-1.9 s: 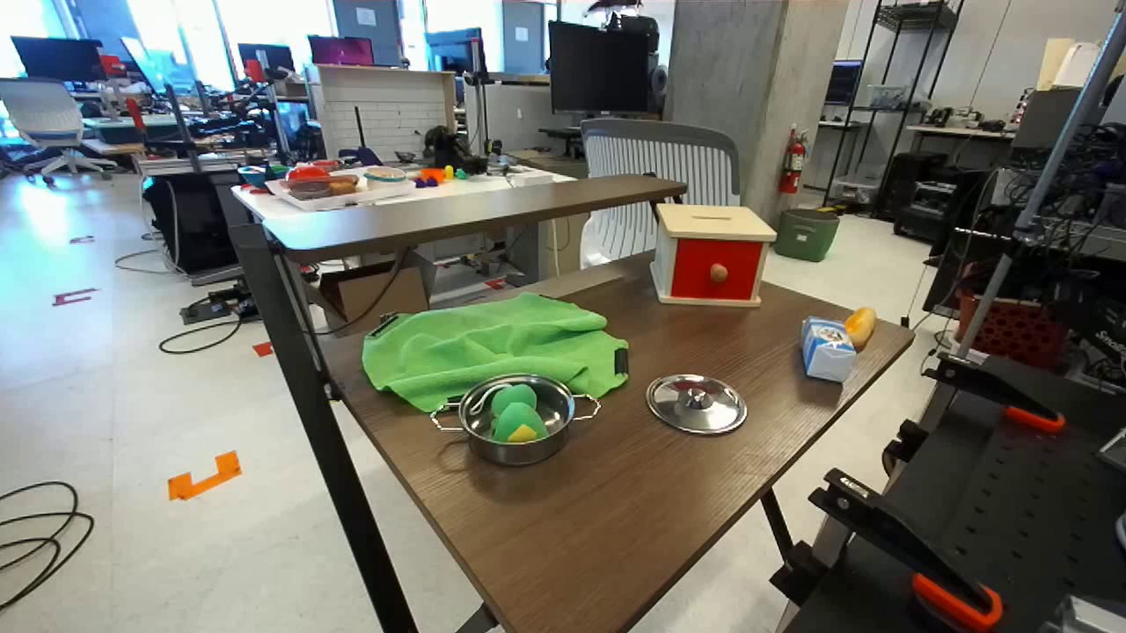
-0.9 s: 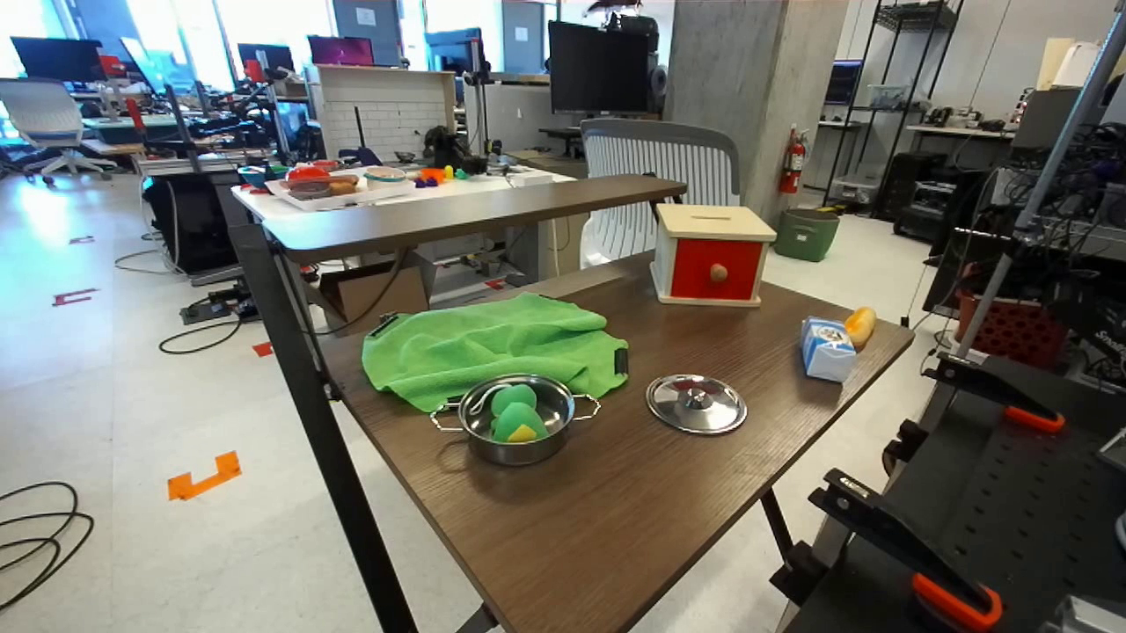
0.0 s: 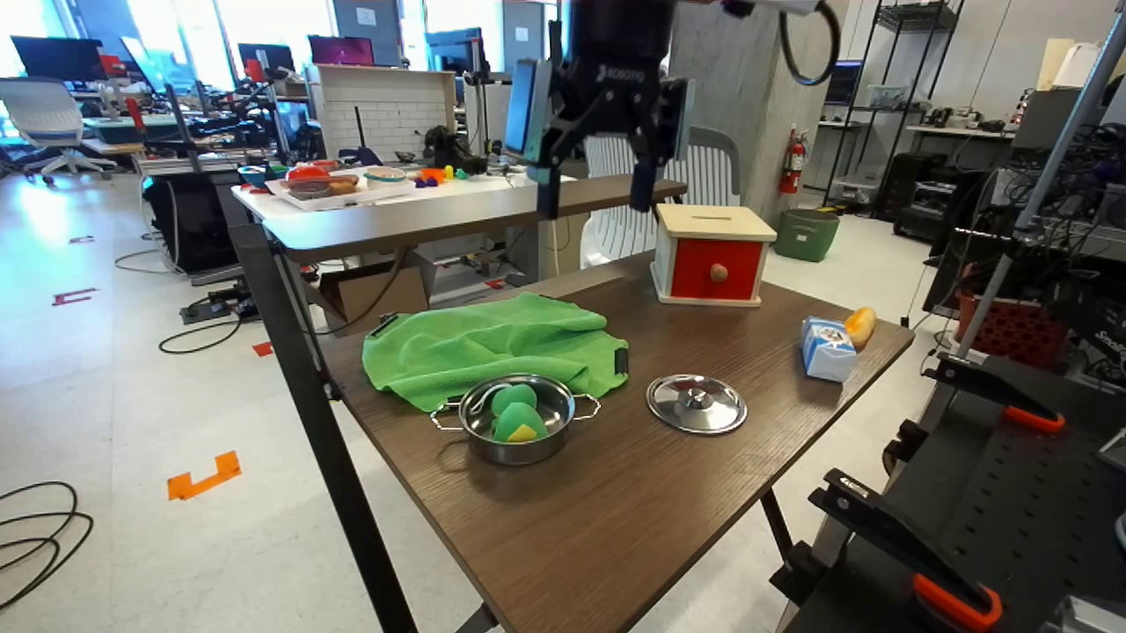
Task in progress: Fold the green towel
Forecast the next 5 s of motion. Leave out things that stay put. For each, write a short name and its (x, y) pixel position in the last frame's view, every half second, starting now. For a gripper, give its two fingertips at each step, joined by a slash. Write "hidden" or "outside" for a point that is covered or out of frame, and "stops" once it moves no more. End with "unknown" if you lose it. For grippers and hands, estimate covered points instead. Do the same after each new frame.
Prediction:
green towel: (494, 352) (494, 352) (494, 352) (494, 352) (494, 352) (496, 351) (506, 350) (533, 348) (571, 345) (598, 342) (602, 341)
gripper: (634, 212)/(550, 220) (573, 258)/(490, 273) (548, 282)/(465, 299) (543, 318)/(466, 340) (539, 341)/(468, 366) (541, 351)/(471, 377) (553, 353)/(485, 380) (577, 355)/(512, 384) (618, 345)/(558, 376) (670, 337)/(614, 373) (678, 259)/(616, 288)

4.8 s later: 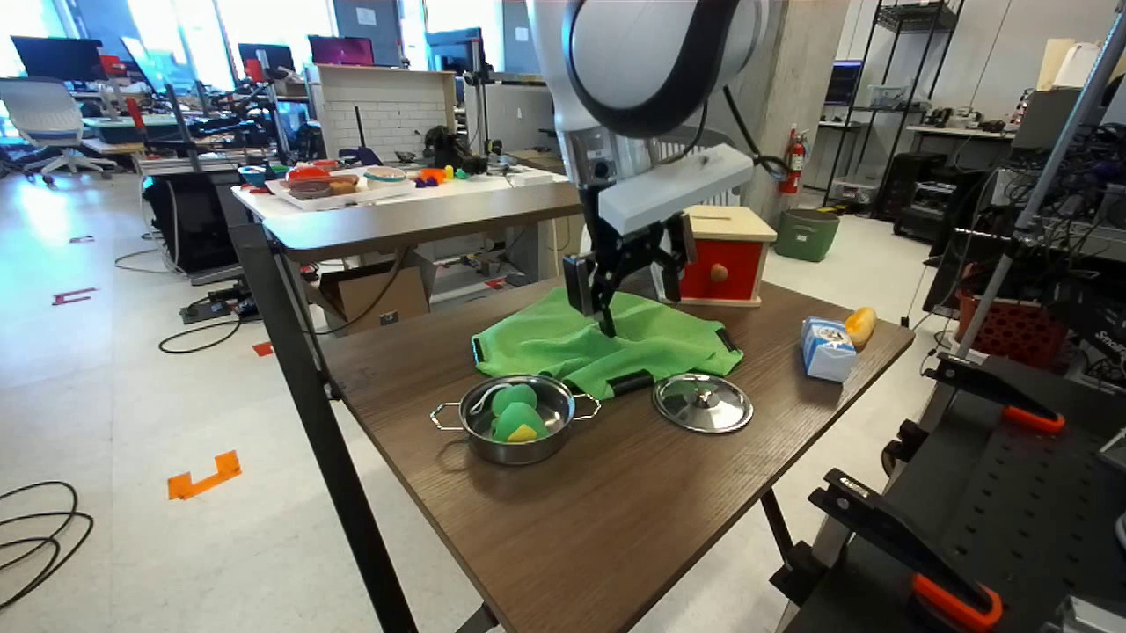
gripper: (671, 299)/(612, 332) (733, 232)/(665, 258) (823, 273)/(749, 303) (810, 294)/(740, 314) (796, 311)/(727, 326) (791, 320)/(722, 335) (779, 323)/(712, 337) (748, 331)/(709, 340) (725, 328)/(720, 329) (718, 284)/(712, 285) (685, 229)/(679, 229)

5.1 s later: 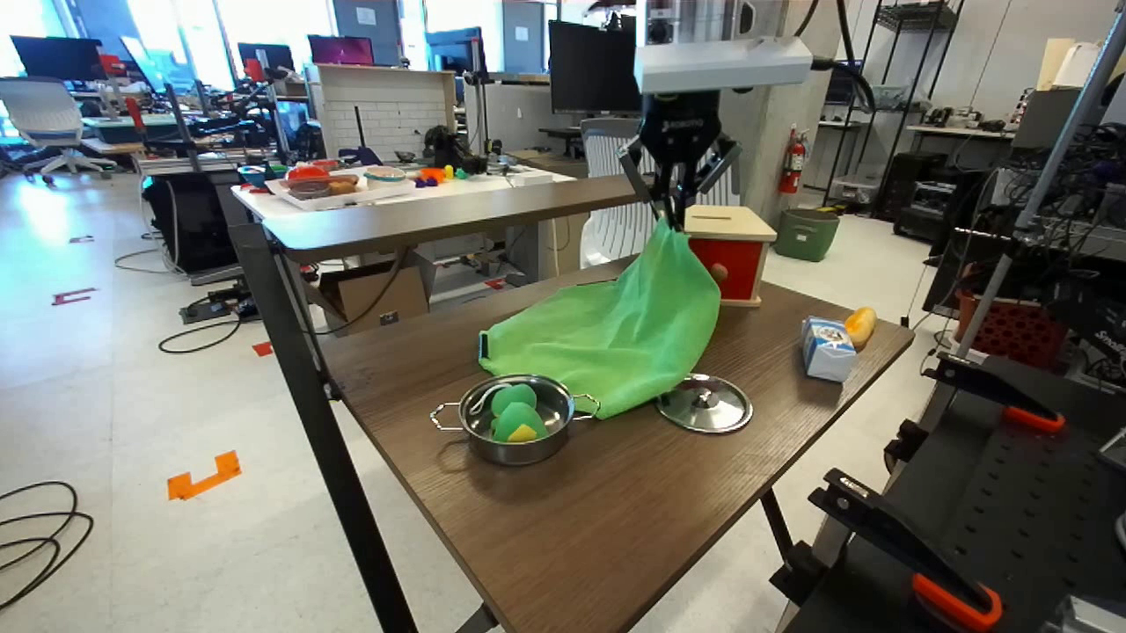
green towel: (614, 327) (594, 333) (581, 348) (578, 355) stops
gripper: (677, 227)/(671, 227) (602, 225)/(596, 225) (560, 273)/(553, 273) (574, 326)/(567, 326) (589, 364)/(577, 365) (599, 335)/(543, 340) (575, 282)/(497, 285) (537, 304)/(453, 311) (537, 343)/(457, 355) (522, 360)/(464, 373) (502, 354)/(490, 356)

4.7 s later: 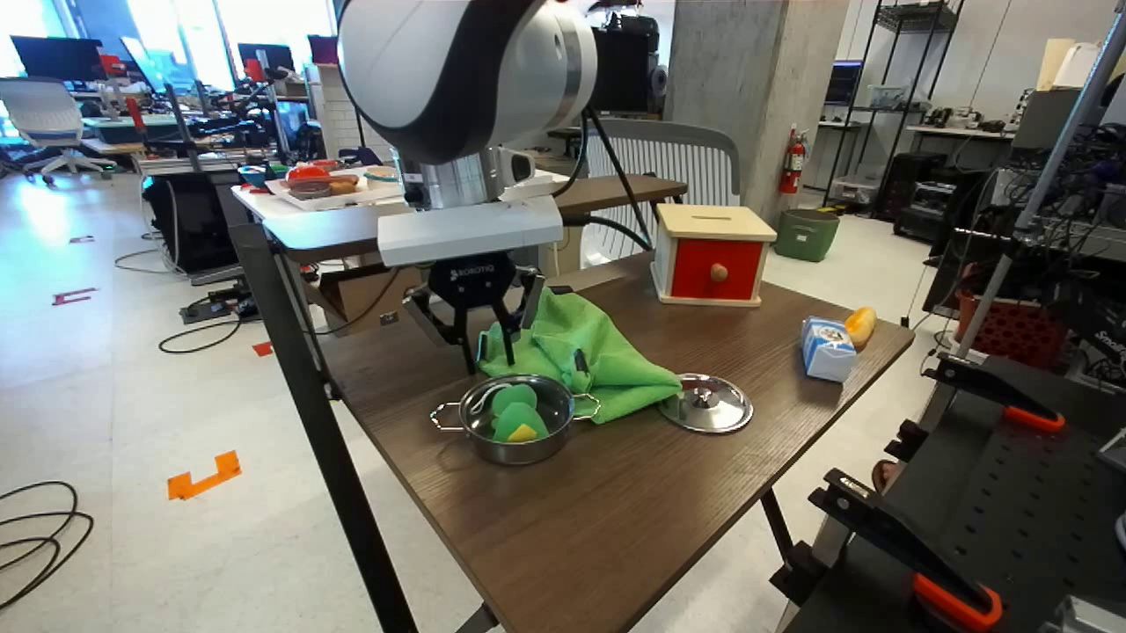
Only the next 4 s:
green towel: (577, 357) (575, 355) (571, 348) (567, 340) (582, 339) (617, 356) (632, 360) (645, 363) (656, 366)
gripper: (512, 359)/(475, 367) (499, 346)/(497, 346) (499, 317)/(498, 317) (505, 294)/(504, 294) (559, 262)/(558, 262) (649, 292)/(648, 293) (717, 342)/(716, 343) (747, 343)/(717, 363) (745, 258)/(674, 295)

